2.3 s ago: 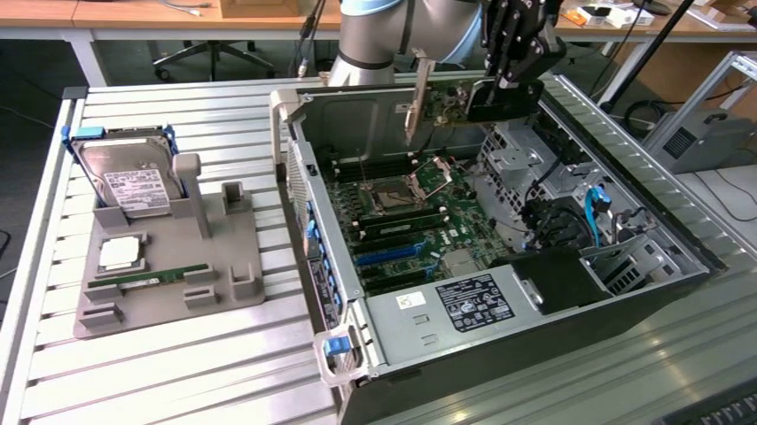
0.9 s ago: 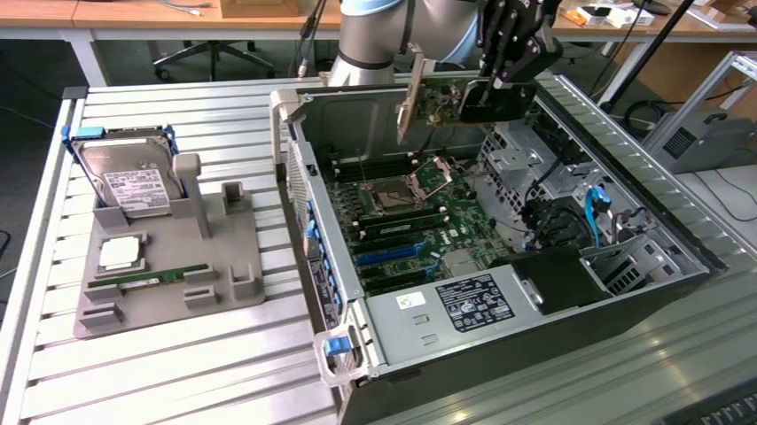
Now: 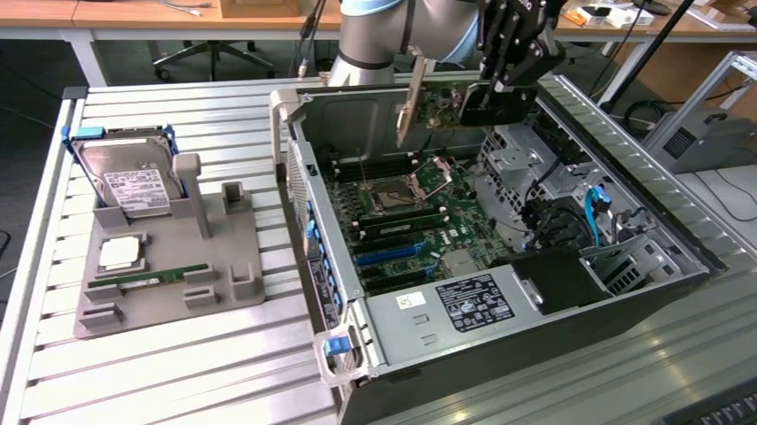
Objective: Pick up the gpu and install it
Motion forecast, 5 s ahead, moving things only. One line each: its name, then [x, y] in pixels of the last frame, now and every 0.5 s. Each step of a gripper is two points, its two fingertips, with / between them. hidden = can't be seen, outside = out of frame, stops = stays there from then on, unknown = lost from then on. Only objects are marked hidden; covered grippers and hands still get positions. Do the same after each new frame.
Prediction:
green graphics card with black heatsink: [467, 104] [461, 105] [458, 105] [457, 108] [456, 111] [454, 114] stops
gripper: [483, 91]/[489, 101] [474, 94]/[481, 103] [474, 94]/[481, 103] [474, 96]/[480, 105] [473, 99]/[479, 108] stops

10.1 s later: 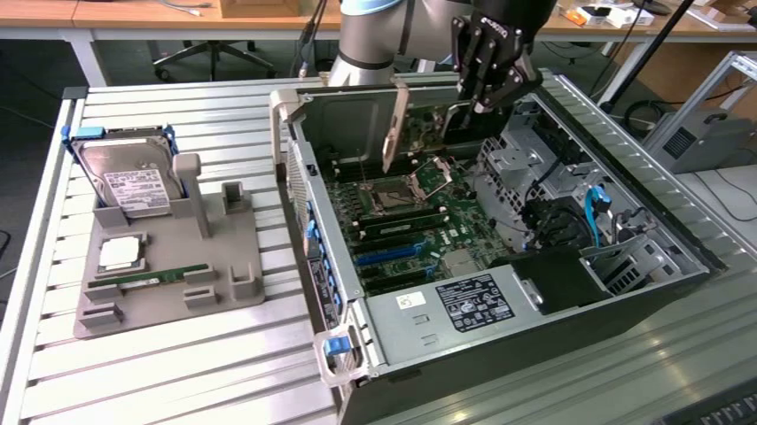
green graphics card with black heatsink: [450, 127] [448, 129] [447, 130] [445, 133] [443, 137] [441, 139] [440, 140] [442, 145] [444, 148] stops
gripper: [462, 112]/[470, 121] [461, 113]/[469, 122] [460, 114]/[468, 123] [457, 119]/[465, 128] [456, 122]/[463, 132] [455, 126]/[462, 135] [454, 127]/[461, 136] [456, 129]/[463, 138] [459, 134]/[466, 144] stops

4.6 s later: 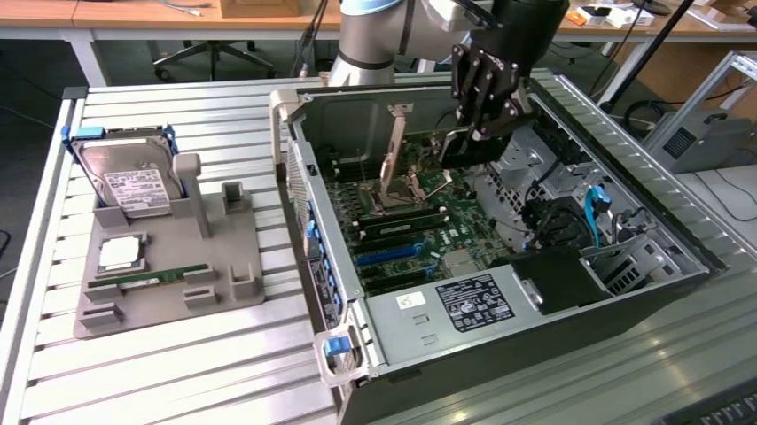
green graphics card with black heatsink: [446, 151] [445, 151] [444, 151] [444, 151] [442, 152] [439, 157] [434, 164] [432, 169] [432, 174] [433, 178] [436, 181]
gripper: [461, 137]/[468, 147] [461, 138]/[468, 148] [459, 137]/[466, 147] [459, 137]/[465, 147] [459, 138]/[464, 149] [456, 143]/[461, 153] [451, 152]/[456, 162] [448, 158]/[453, 168] [447, 159]/[452, 169] [451, 164]/[456, 175] [453, 168]/[458, 179]

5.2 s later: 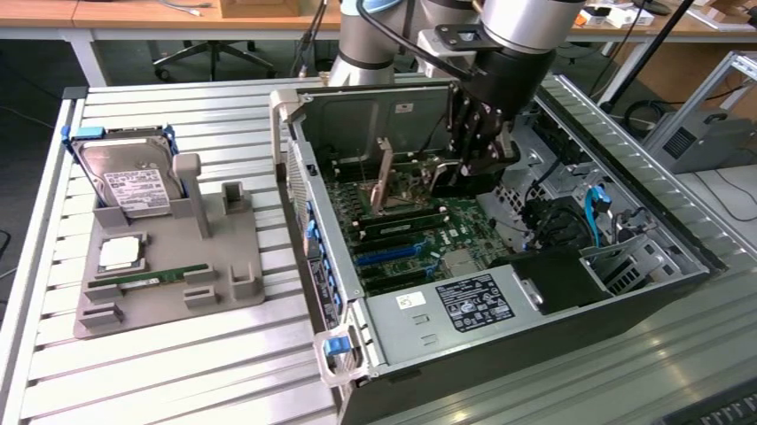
green graphics card with black heatsink: [436, 182] [435, 187] [434, 191] [433, 194] [433, 197] [432, 199] [431, 203] [430, 206] [429, 209] [427, 212] [425, 215]
gripper: [453, 169]/[459, 180] [454, 173]/[459, 183] [451, 179]/[457, 189] [449, 182]/[454, 193] [449, 184]/[454, 194] [447, 186]/[453, 197] [446, 189]/[451, 200] [445, 192]/[450, 202] [444, 195]/[449, 205] [442, 197]/[448, 208] [440, 201]/[446, 211]

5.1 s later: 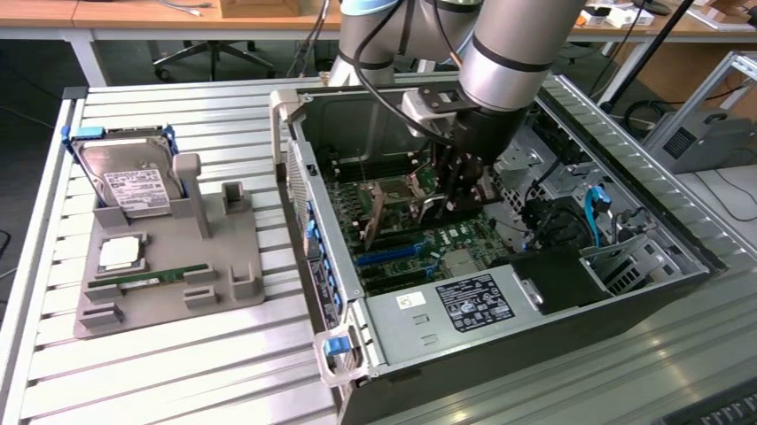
green graphics card with black heatsink: [425, 216] [423, 217] [421, 217] [417, 220] [412, 222] [408, 224] [403, 228] stops
gripper: [440, 202]/[445, 212] [439, 202]/[445, 213] [436, 203]/[441, 213] [436, 205]/[442, 215] [432, 207]/[438, 217] [422, 211]/[428, 222] [417, 214]/[422, 225] stops

